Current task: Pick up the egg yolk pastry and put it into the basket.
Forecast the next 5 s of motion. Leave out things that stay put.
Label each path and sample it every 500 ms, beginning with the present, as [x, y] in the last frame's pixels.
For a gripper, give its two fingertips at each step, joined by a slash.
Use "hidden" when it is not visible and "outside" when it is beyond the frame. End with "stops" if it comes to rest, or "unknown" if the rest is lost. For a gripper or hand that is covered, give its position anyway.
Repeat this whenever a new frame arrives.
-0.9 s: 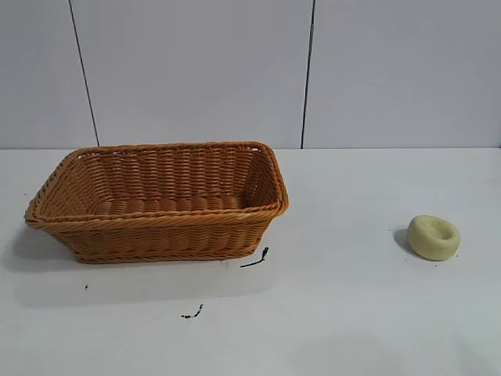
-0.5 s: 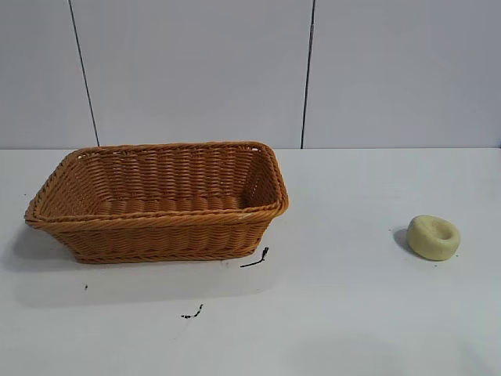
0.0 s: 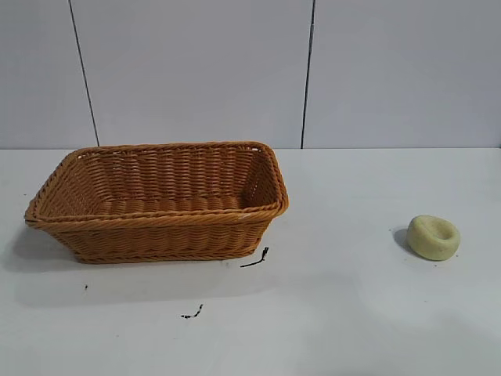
pale yellow egg yolk pastry: [433, 237] [433, 237] [433, 237] [433, 237] [433, 237] [433, 235] [428, 143] [375, 78] [266, 61] [228, 112] [190, 163]
robot's right gripper: outside outside [422, 169]/[471, 167] [406, 225]/[451, 223] [405, 235]/[449, 233] [421, 238]/[434, 237] [426, 171]/[430, 171] [369, 67]/[373, 67] [248, 61]/[252, 60] [167, 127]/[170, 126] [167, 181]/[171, 180]

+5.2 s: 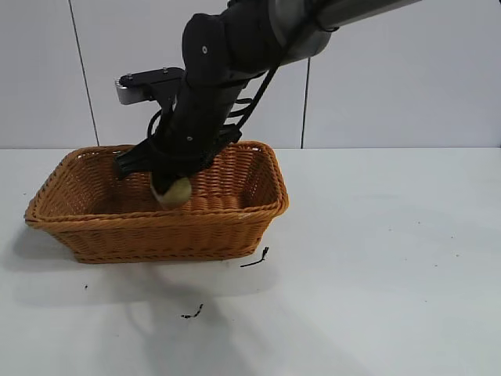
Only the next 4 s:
pale yellow egg yolk pastry: [171, 188] [173, 202] stops
robot's right gripper: [165, 184]/[174, 181] [150, 155]/[191, 145] [259, 98]/[296, 95] [368, 103]/[407, 102] [386, 92]/[427, 89] [464, 6]/outside outside stops

